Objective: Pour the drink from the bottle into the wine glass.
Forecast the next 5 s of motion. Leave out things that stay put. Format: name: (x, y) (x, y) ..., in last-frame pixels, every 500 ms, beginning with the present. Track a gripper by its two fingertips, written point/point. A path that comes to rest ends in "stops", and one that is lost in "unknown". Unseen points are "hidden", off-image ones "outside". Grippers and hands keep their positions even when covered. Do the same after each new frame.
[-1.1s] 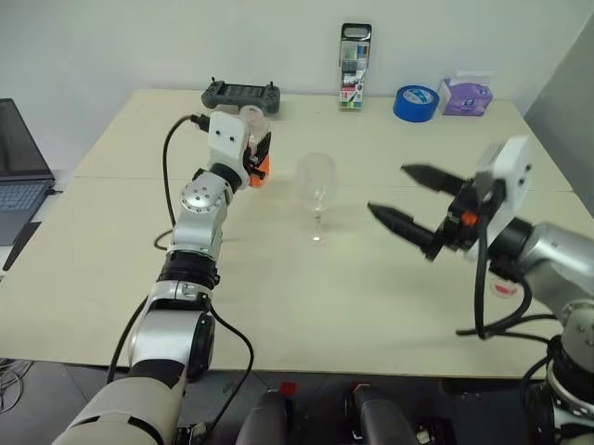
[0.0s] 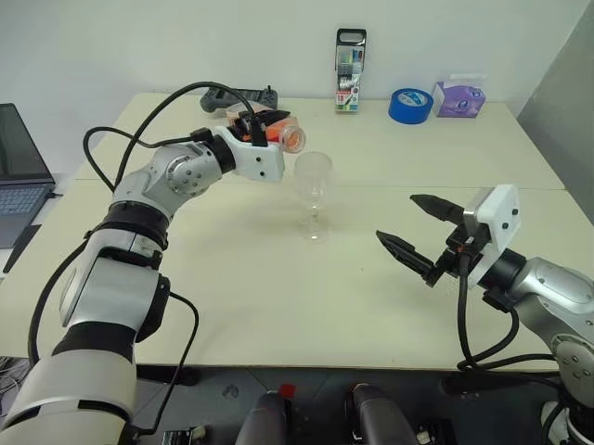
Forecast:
clear bottle of orange drink: (263, 124) (270, 120) (272, 116) (270, 115) (267, 114) (265, 111) (263, 108) (220, 147) (197, 176) (199, 184) (198, 185)
left gripper: (290, 113)/(273, 133) (298, 111)/(281, 133) (302, 108)/(285, 130) (300, 106)/(283, 129) (297, 104)/(281, 127) (294, 100)/(278, 124) (284, 80)/(261, 100) (234, 123)/(205, 135) (209, 155)/(174, 161) (219, 169)/(172, 172) (221, 179)/(161, 181)
right gripper: (376, 232)/(409, 197) (377, 236)/(411, 202) (381, 236)/(414, 202) (385, 234)/(419, 200) (387, 238)/(420, 204) (386, 238)/(419, 204) (367, 197)/(403, 154) (308, 162)/(344, 132) (272, 142)/(307, 119) (274, 142)/(308, 117) (281, 141)/(315, 115)

